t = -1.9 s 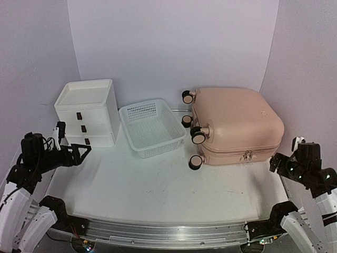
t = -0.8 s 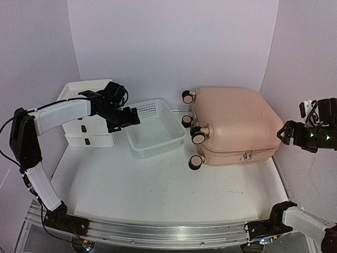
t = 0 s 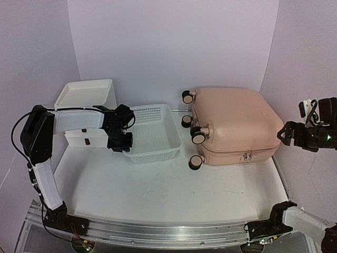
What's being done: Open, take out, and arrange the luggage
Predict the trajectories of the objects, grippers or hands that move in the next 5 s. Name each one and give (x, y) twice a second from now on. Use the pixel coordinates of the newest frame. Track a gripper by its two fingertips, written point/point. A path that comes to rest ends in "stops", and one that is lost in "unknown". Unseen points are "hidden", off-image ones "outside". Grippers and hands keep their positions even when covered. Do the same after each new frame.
white perforated basket: (152, 134) (150, 157) (111, 159) (83, 160) (91, 171) (92, 172) (92, 172) (82, 175) (74, 178) (77, 175) (77, 175)
robot's left gripper: (124, 152)/(129, 152) (116, 171)/(119, 171) (81, 180)/(83, 178) (62, 178)/(64, 174) (55, 175)/(69, 154) (99, 143)/(121, 139) (101, 155)/(116, 149) (92, 154)/(95, 151) (77, 153)/(80, 146) (81, 142)/(95, 124) (155, 129)/(172, 129)
robot's right gripper: (278, 134)/(297, 140) (275, 135)/(294, 141) (272, 135)/(291, 140) (271, 134)/(290, 140) (268, 134)/(287, 140) (261, 132)/(278, 139) (263, 134)/(280, 141) (256, 134)/(271, 143) (246, 135)/(261, 143) (239, 140)/(256, 143) (244, 141)/(263, 143)

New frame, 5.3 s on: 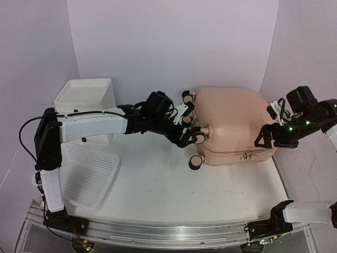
pink hard-shell suitcase: (234, 126) (234, 126) (230, 127) (224, 128) (218, 128) (211, 128) (210, 126) stops
robot's left gripper: (181, 129)/(196, 140) (197, 127)/(205, 144) (199, 133)/(204, 141) (181, 136)/(186, 143) (175, 141)/(180, 146) (174, 144)/(180, 146) (177, 146)/(183, 145) (178, 145)/(184, 144) (178, 145)/(184, 144) (174, 143)/(180, 143) (173, 143)/(179, 142)
robot's right gripper: (255, 144)/(274, 144) (260, 148)/(279, 148) (260, 163)/(279, 160) (243, 165)/(256, 166) (230, 158)/(237, 160) (232, 157)/(236, 159) (229, 154)/(234, 156) (229, 153)/(231, 154) (233, 154)/(234, 154) (243, 158)/(244, 158) (229, 159)/(234, 158)

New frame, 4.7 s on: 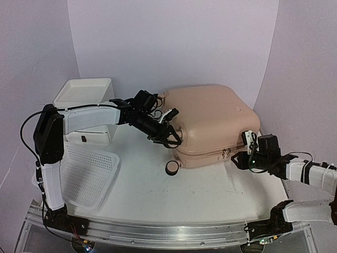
pink hard-shell suitcase: (209, 125) (209, 125) (208, 125) (206, 124) (205, 124) (205, 124) (204, 123) (204, 123) (203, 123) stops
robot's right gripper: (232, 158)/(238, 157) (227, 156)/(232, 155) (230, 150)/(236, 149) (226, 150)/(230, 150) (223, 150)/(227, 150) (225, 148)/(228, 148) (231, 151)/(231, 151) (228, 153)/(235, 152) (226, 148)/(230, 148) (223, 147)/(225, 147) (222, 147)/(224, 147)

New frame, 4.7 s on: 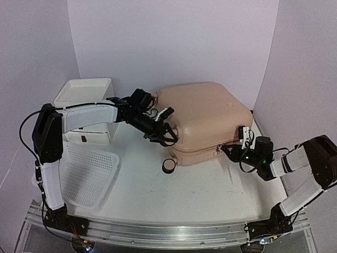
pink hard-shell suitcase: (201, 122) (201, 122) (201, 122) (200, 122) (199, 123) (196, 123) (194, 127) (190, 131) (190, 132) stops
robot's left gripper: (170, 142)/(176, 140) (170, 142)/(176, 140) (171, 142)/(177, 141) (169, 142)/(175, 141) (168, 142)/(174, 142) (155, 142)/(166, 143) (145, 114)/(160, 112) (153, 108)/(166, 106) (135, 107)/(153, 102) (125, 127)/(137, 108) (134, 135)/(141, 122)
robot's right gripper: (222, 147)/(224, 147) (223, 146)/(223, 146) (229, 148)/(229, 148) (245, 143)/(245, 143) (251, 132)/(252, 132) (245, 126)/(245, 126) (247, 139)/(247, 139) (235, 163)/(235, 163) (234, 170)/(234, 170) (236, 170)/(236, 170) (237, 169)/(237, 169)

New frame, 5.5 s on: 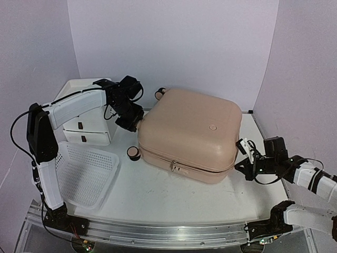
pink hard-shell suitcase: (190, 135) (191, 131) (192, 131) (194, 129) (196, 124) stops
robot's left gripper: (135, 132)/(141, 123) (135, 122)/(142, 114) (135, 119)/(143, 113) (134, 116)/(144, 111) (139, 124)/(144, 125) (135, 120)/(146, 123) (130, 110)/(146, 112) (154, 142)/(165, 149) (163, 148)/(176, 154) (172, 151)/(181, 153) (176, 148)/(180, 149)
robot's right gripper: (236, 166)/(236, 166) (239, 153)/(239, 153) (247, 135)/(247, 135) (243, 119)/(243, 119) (235, 110)/(235, 110) (247, 112)/(259, 111) (251, 125)/(263, 138) (240, 142)/(250, 151) (238, 146)/(244, 152) (237, 146)/(240, 149) (237, 146)/(239, 148)

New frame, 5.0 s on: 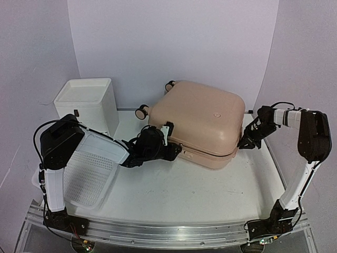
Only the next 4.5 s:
pink hard-shell suitcase: (196, 124) (196, 124) (196, 124) (196, 124) (197, 126) (197, 126) (197, 126) (197, 126) (200, 128) (205, 128)
robot's left gripper: (176, 148)/(180, 149) (176, 148)/(178, 148) (163, 145)/(165, 146) (152, 140)/(153, 140) (167, 154)/(168, 154) (156, 140)/(167, 144) (139, 104)/(152, 106) (145, 121)/(152, 121) (151, 128)/(156, 127) (161, 135)/(167, 132)
robot's right gripper: (237, 146)/(239, 148) (238, 147)/(239, 148) (241, 147)/(242, 148) (252, 151)/(252, 152) (261, 137)/(270, 141) (228, 123)/(239, 126) (212, 131)/(225, 129) (212, 131)/(224, 128) (191, 132)/(200, 122) (169, 138)/(170, 121)

